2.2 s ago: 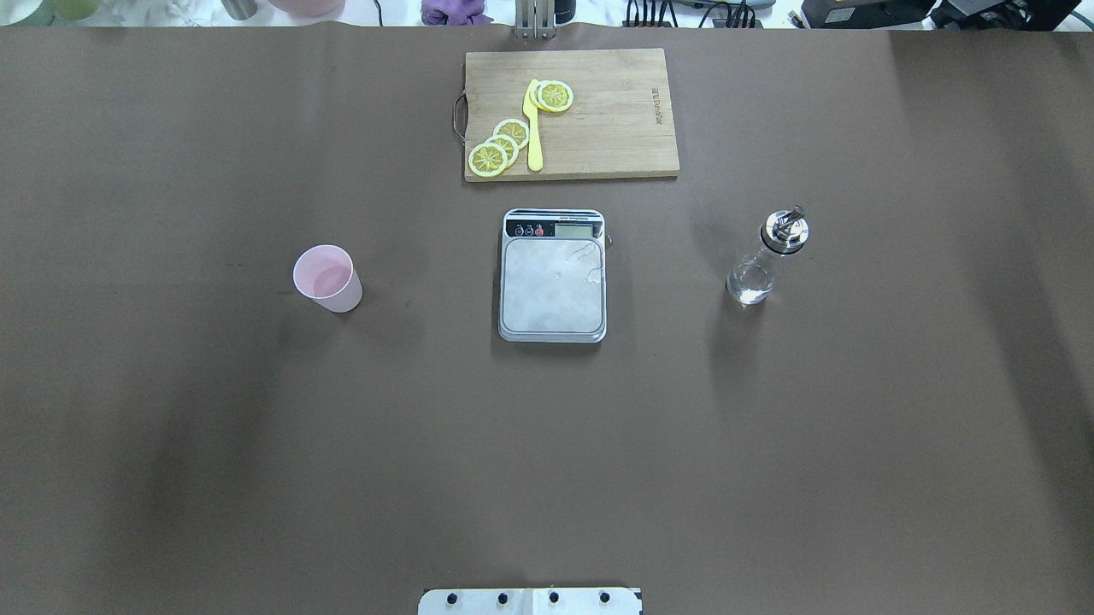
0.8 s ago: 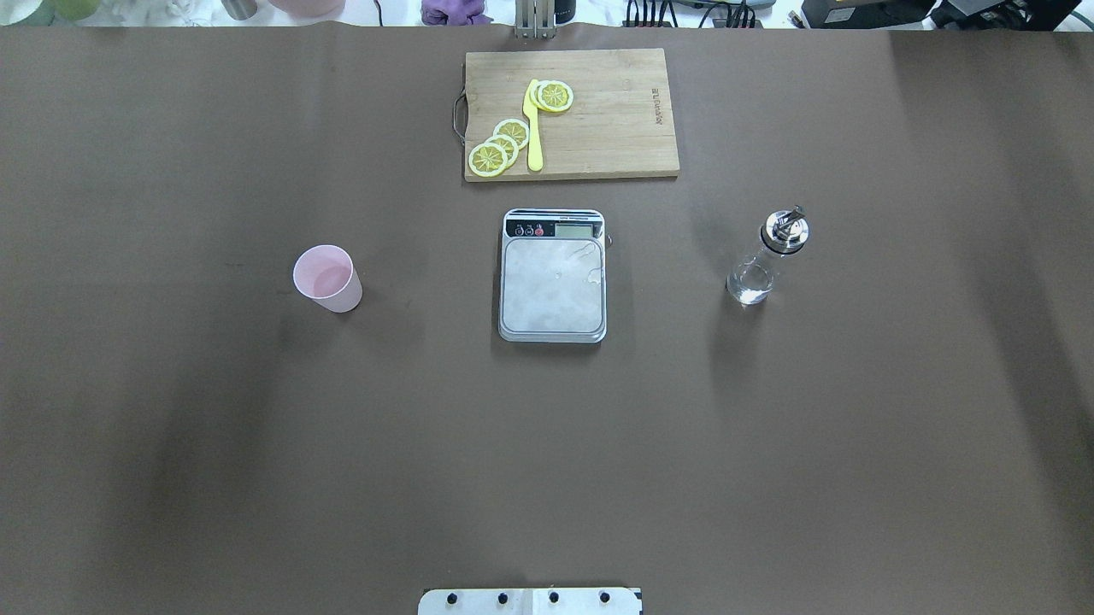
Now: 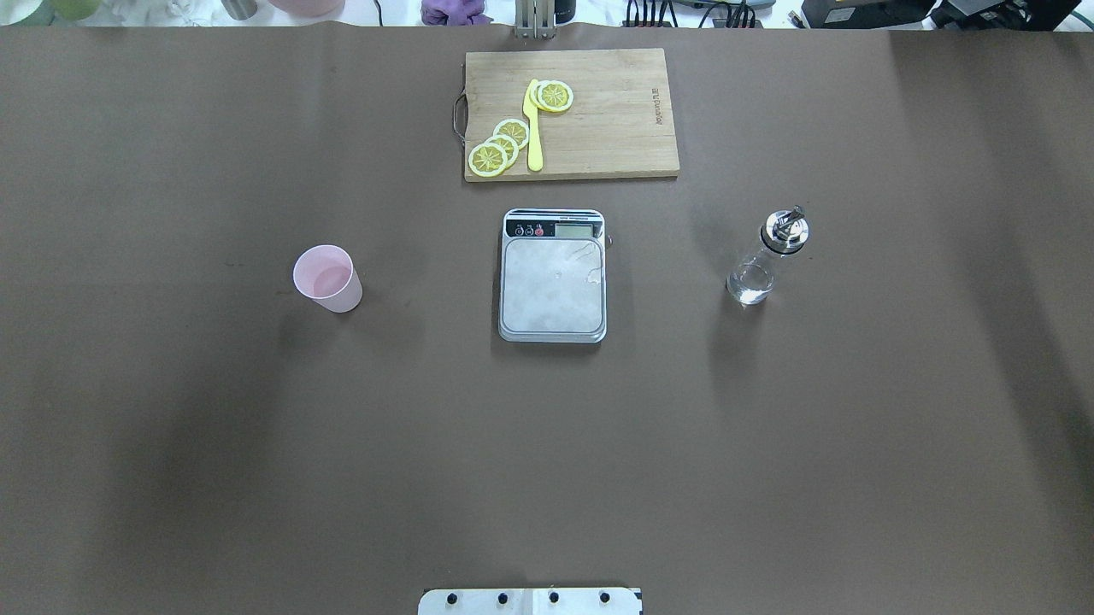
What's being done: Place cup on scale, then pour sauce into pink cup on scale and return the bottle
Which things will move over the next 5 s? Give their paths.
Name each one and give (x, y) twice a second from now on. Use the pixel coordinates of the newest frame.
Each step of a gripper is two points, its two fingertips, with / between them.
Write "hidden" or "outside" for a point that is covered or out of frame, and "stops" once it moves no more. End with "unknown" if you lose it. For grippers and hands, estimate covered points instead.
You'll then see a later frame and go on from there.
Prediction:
pink plastic cup: (328, 278) (328, 278) (328, 278) (328, 278) (328, 278) (328, 278) (328, 278) (328, 278) (328, 278) (330, 277) (354, 259)
robot's left gripper: outside outside outside outside/(42, 177) (159, 230)/(231, 215) (235, 259)/(301, 244) (252, 268)/(314, 256) (264, 273)/(317, 263) (278, 280)/(317, 273) (301, 278)/(302, 278) (311, 263)/(312, 263)

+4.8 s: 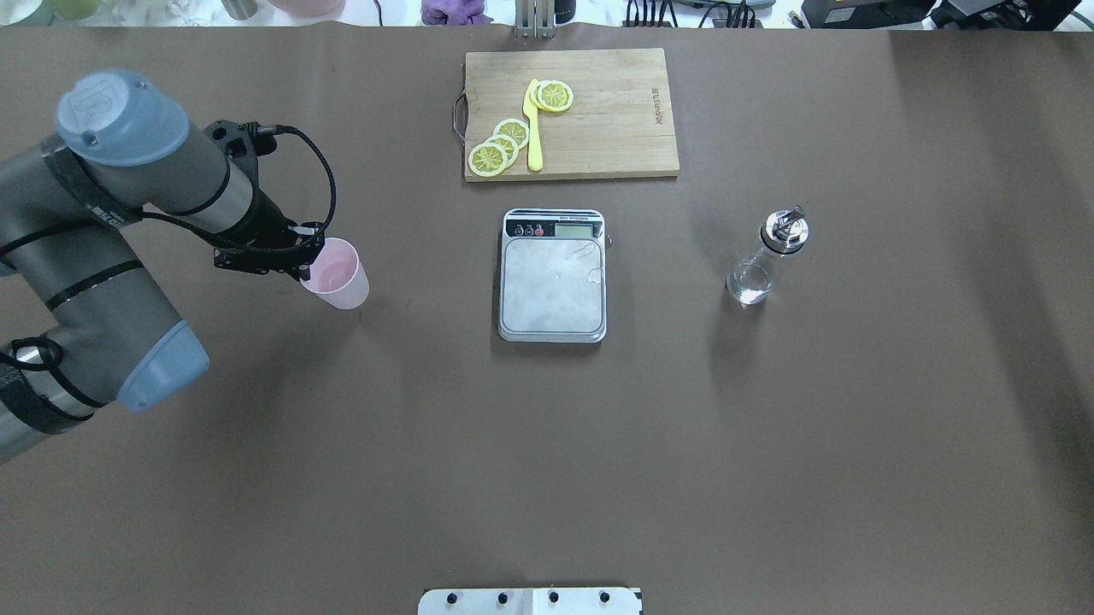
pink plastic cup: (335, 273) (391, 243) (500, 229) (538, 251) (546, 260) stops
robot's left gripper: (304, 274)/(305, 274) (353, 241)/(355, 241) (468, 233)/(469, 233) (509, 255)/(510, 255) (516, 263)/(518, 262) (519, 264)/(520, 263) (512, 263)/(535, 252) (451, 252)/(520, 228) (372, 233)/(444, 210) (314, 228)/(387, 210) (303, 232)/(376, 215)
robot's right gripper: outside outside outside outside outside outside outside outside (1068, 175)/outside (937, 236)/(997, 205) (869, 298)/(929, 267)

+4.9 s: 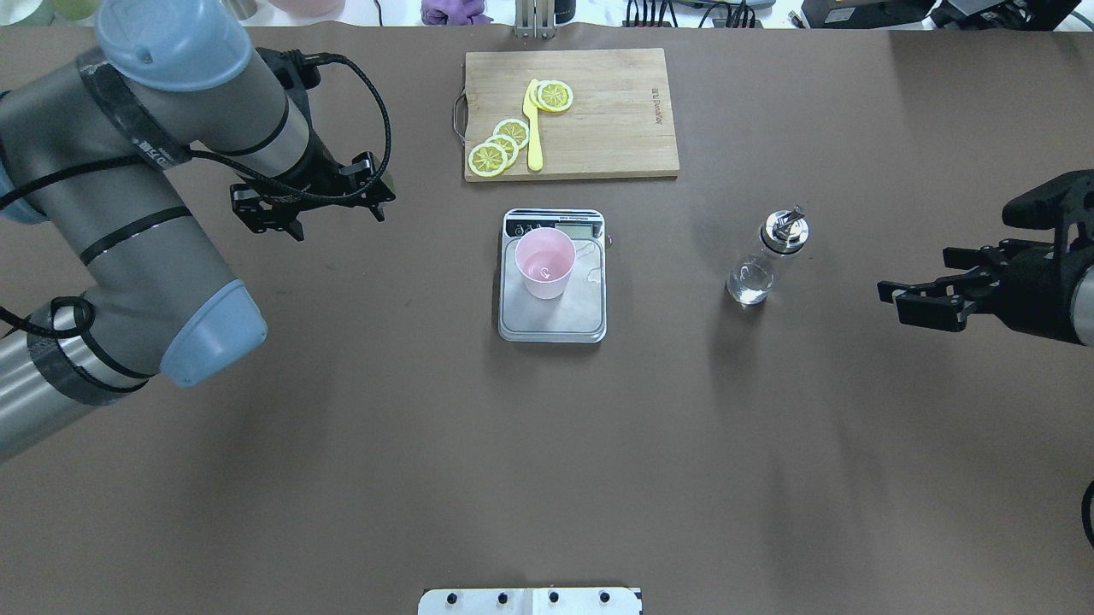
robot's right gripper: (881, 289)/(941, 258) (824, 331)/(882, 300) (788, 329)/(847, 300) (782, 314)/(842, 284) (770, 311)/(825, 284) (752, 302)/(806, 276) (756, 281)/(812, 254) (743, 270)/(799, 244) (738, 264)/(793, 238) (737, 259)/(783, 238) (735, 252)/(775, 234)

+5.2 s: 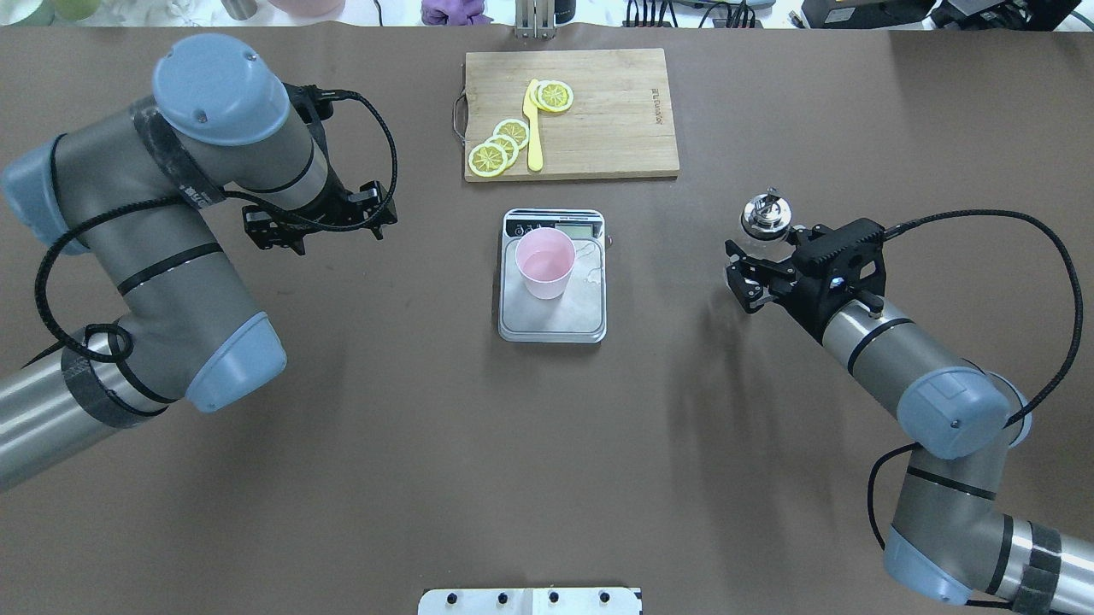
glass bottle with metal spout: (754, 249) (748, 226) (729, 229) (712, 229) (689, 226) (672, 219) (670, 207) (669, 196) (664, 196) (657, 208) (654, 216)
robot's left gripper: (304, 246)/(375, 233) (288, 225)/(360, 223) (198, 160)/(275, 162) (140, 134)/(215, 139) (62, 148)/(139, 154) (9, 155)/(87, 166) outside/(75, 167) stops
robot's right gripper: (728, 243)/(771, 223) (725, 224)/(772, 193) (701, 238)/(739, 199) (677, 246)/(700, 203) (668, 242)/(681, 198) (650, 233)/(659, 190) (654, 222)/(657, 182) (652, 214)/(650, 175) (649, 214)/(644, 175) (639, 219)/(644, 181) (629, 228)/(650, 190)

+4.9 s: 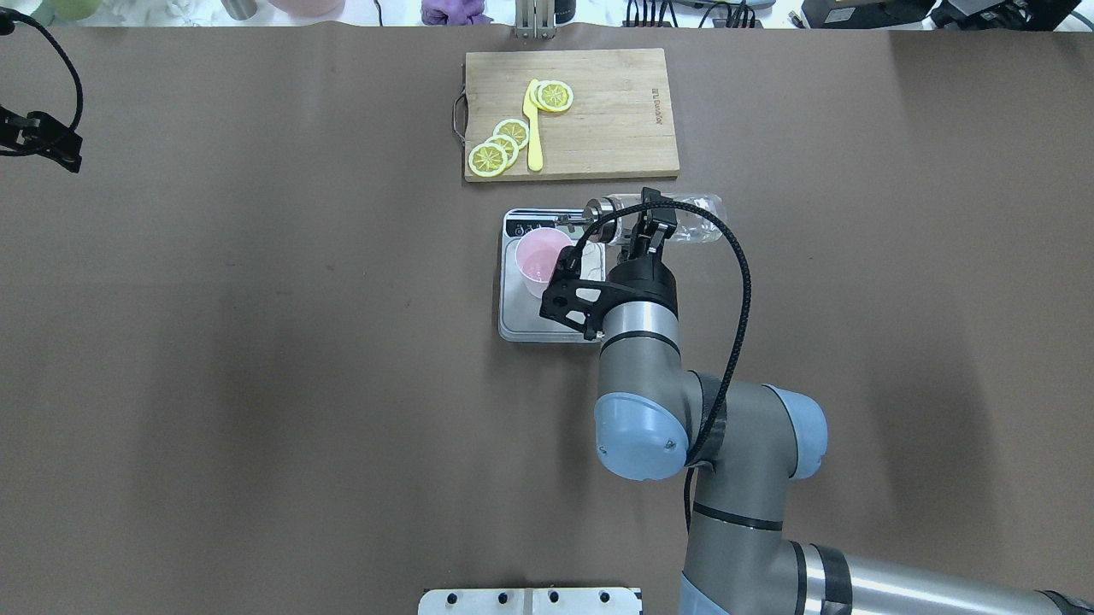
glass bottle with metal spout: (651, 219) (670, 201) (717, 189) (767, 178) (781, 183) (804, 176) (812, 179) (814, 182) (815, 190) stops
robot's left gripper: outside/(72, 165) outside/(74, 163) outside/(41, 159) outside outside stops
robot's right gripper: (630, 229)/(649, 191) (645, 209)/(681, 172) (694, 192)/(740, 163) (743, 177)/(792, 156) (749, 174)/(797, 164) (779, 171)/(823, 163) (788, 173)/(831, 164) (791, 178)/(834, 170) stops

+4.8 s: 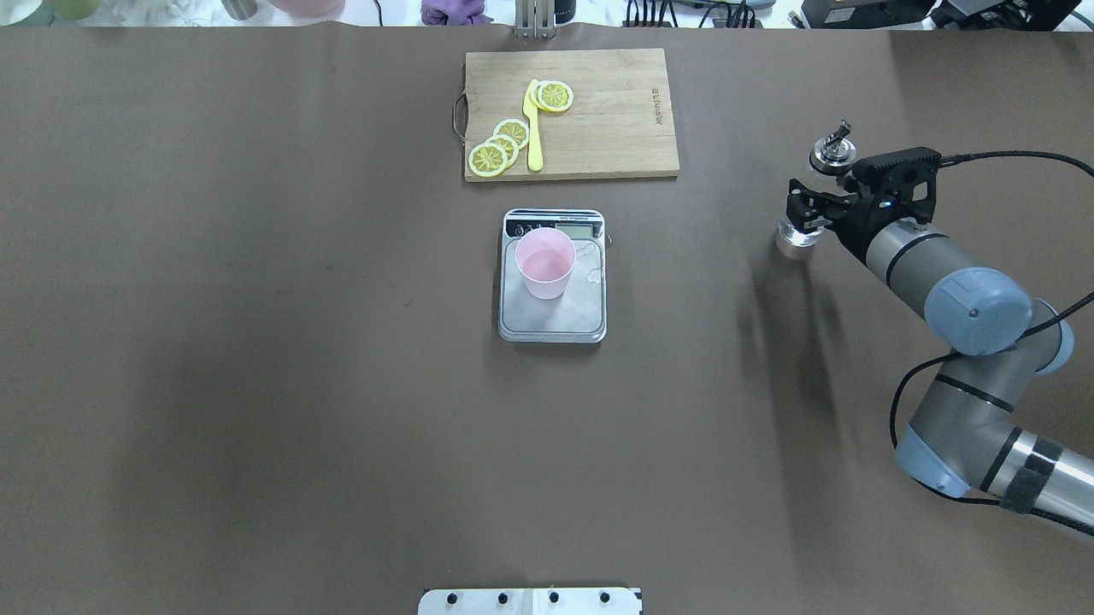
robot's right gripper: (792, 185)/(834, 176) (789, 188)/(834, 179) (786, 194)/(847, 182) (816, 229)/(878, 214) (888, 242)/(953, 224) (1044, 151)/outside outside outside outside outside outside

